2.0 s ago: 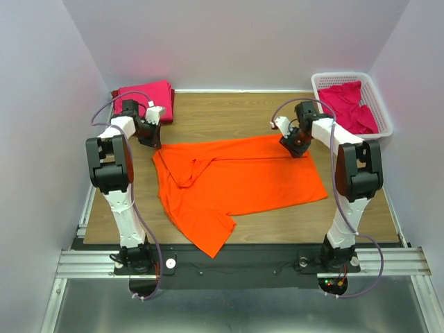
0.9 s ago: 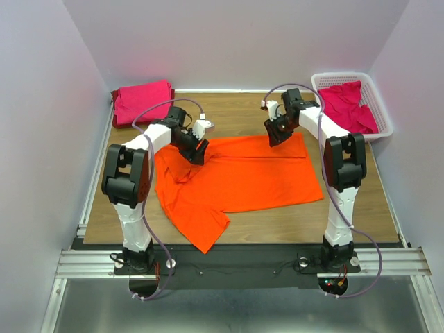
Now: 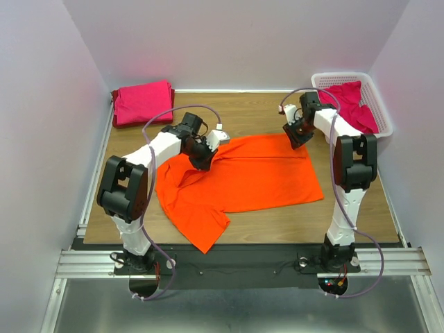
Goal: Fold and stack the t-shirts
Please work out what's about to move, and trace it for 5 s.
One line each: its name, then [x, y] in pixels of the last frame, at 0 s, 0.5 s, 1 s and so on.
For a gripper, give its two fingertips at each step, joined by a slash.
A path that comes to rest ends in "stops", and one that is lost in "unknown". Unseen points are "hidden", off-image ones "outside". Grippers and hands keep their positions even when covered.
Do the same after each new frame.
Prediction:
orange t-shirt: [230, 180] [230, 180] [228, 177] [227, 171] stops
robot's left gripper: [209, 169]/[209, 169] [204, 171]/[208, 176] [161, 145]/[164, 146] [159, 140]/[162, 141] [161, 138]/[167, 139] [169, 158]/[174, 158] [173, 172]/[178, 172] [179, 173]/[182, 173] [178, 174]/[182, 173] [180, 172]/[180, 172] [177, 168]/[177, 168]
robot's right gripper: [292, 149]/[296, 146] [292, 145]/[296, 142] [291, 145]/[295, 143] [292, 141]/[296, 138] [247, 138]/[251, 135] [221, 150]/[225, 149] [213, 165]/[218, 164] [210, 167]/[215, 167] [209, 169]/[211, 169] stops

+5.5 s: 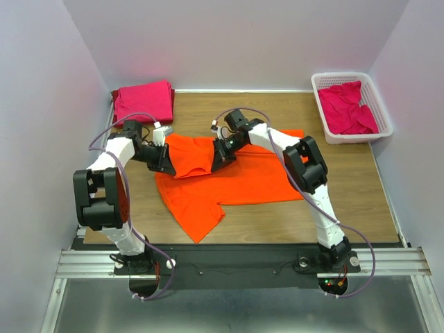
robot's left gripper: [176, 173]/[176, 173] [167, 166]/[175, 167] [155, 129]/[162, 130] [158, 141]/[160, 141] [159, 139]/[159, 139] [158, 139]/[161, 139] [159, 139]/[163, 139] [160, 139]/[160, 139] [159, 138]/[159, 138] [159, 138]/[159, 138] [156, 145]/[158, 145]
robot's right gripper: [211, 172]/[211, 172] [213, 173]/[218, 173] [267, 136]/[272, 135] [277, 150]/[282, 148] [270, 146]/[275, 143] [237, 147]/[240, 143] [237, 151]/[240, 147] [237, 151]/[237, 151] [241, 153]/[241, 153] [242, 159]/[246, 154] [288, 134]/[291, 132]

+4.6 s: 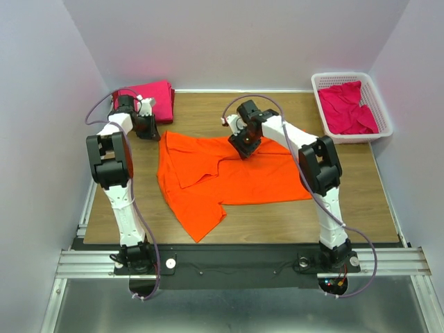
orange t-shirt: [229, 172] [229, 172] [229, 172] [229, 172] [229, 172] [229, 172] [229, 172] [229, 171] [228, 170] [228, 169] [227, 162]
robot's left gripper: [158, 138]/[160, 138] [157, 150]/[159, 151] [160, 155]/[162, 155] [161, 155]/[162, 155] [162, 154]/[162, 154] [164, 150]/[165, 150] [166, 155]/[166, 155] [163, 152]/[163, 152] [164, 145]/[167, 145] [181, 141]/[184, 142] [172, 136]/[173, 136]
robot's right gripper: [243, 158]/[248, 152] [300, 136]/[304, 135] [304, 151]/[309, 151] [303, 155]/[307, 155] [305, 156]/[305, 156] [305, 155]/[305, 155] [308, 149]/[308, 149] [310, 149]/[310, 149] [297, 142]/[305, 141] [285, 138]/[288, 137] [290, 132]/[295, 131]

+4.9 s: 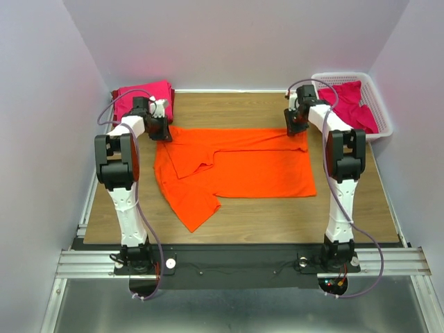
orange t-shirt: [227, 166] [228, 158] [228, 157] [228, 156] [228, 156] [228, 158] [228, 160] [231, 159] [231, 152] stops
robot's left gripper: [171, 140]/[172, 140] [174, 130]/[179, 131] [166, 136]/[172, 141] [178, 178]/[182, 184] [174, 183]/[178, 190] [173, 190]/[174, 192] [168, 192]/[168, 192] [168, 173]/[168, 173] [171, 147]/[171, 147] [167, 143]/[171, 147] [157, 159]/[163, 163]
robot's right gripper: [291, 134]/[295, 134] [286, 127]/[299, 125] [294, 137]/[307, 130] [304, 187]/[310, 180] [307, 186]/[310, 182] [310, 182]/[310, 182] [316, 182]/[316, 182] [317, 170]/[317, 170] [311, 150]/[311, 150] [307, 147]/[314, 140] [308, 159]/[314, 156]

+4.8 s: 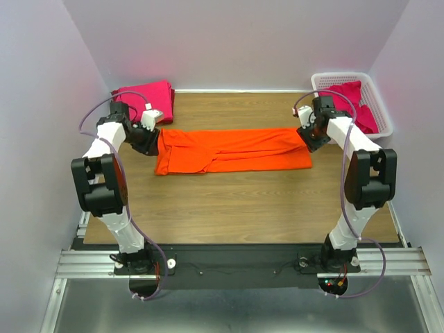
orange t-shirt: [231, 151] [232, 152] [233, 160] [234, 164] stops
robot's left gripper: [153, 151]/[159, 154] [160, 170]/[162, 171] [160, 187]/[160, 187] [164, 178]/[169, 183] [169, 193]/[173, 197] [173, 186]/[175, 188] [175, 179]/[175, 179] [173, 176]/[177, 180] [177, 181]/[177, 181] [181, 155]/[181, 155] [179, 137]/[179, 137]
robot's right gripper: [310, 151]/[316, 147] [308, 164]/[311, 163] [313, 174]/[318, 171] [290, 156]/[294, 153] [232, 183]/[237, 181] [213, 183]/[218, 182] [214, 181]/[219, 179] [226, 168]/[231, 166] [226, 169]/[232, 167] [242, 162]/[248, 160] [278, 159]/[282, 156]

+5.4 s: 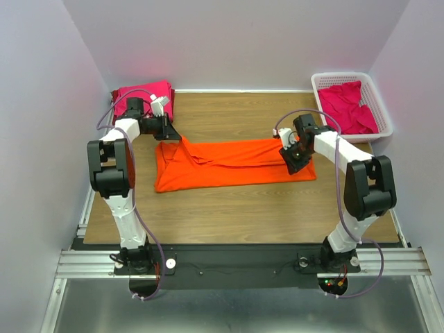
orange t-shirt: [234, 164] [234, 164] [234, 164] [234, 164] [234, 164] [234, 164] [234, 164] [234, 164] [234, 164] [237, 165] [244, 170]
robot's left gripper: [181, 137]/[181, 137] [179, 137]/[179, 137] [179, 138]/[179, 138] [180, 141]/[180, 141] [180, 143]/[180, 143] [178, 146]/[178, 146] [174, 156]/[174, 156] [171, 174]/[174, 174] [182, 158]/[184, 159] [184, 163]/[187, 164] [210, 125]/[214, 127]
robot's right gripper: [290, 173]/[292, 172] [291, 157]/[294, 156] [255, 133]/[262, 129] [199, 155]/[204, 150] [194, 159]/[198, 154] [202, 155]/[202, 155] [205, 155]/[205, 155] [209, 167]/[213, 160] [271, 141]/[276, 138] [291, 163]/[295, 161] [270, 205]/[273, 201]

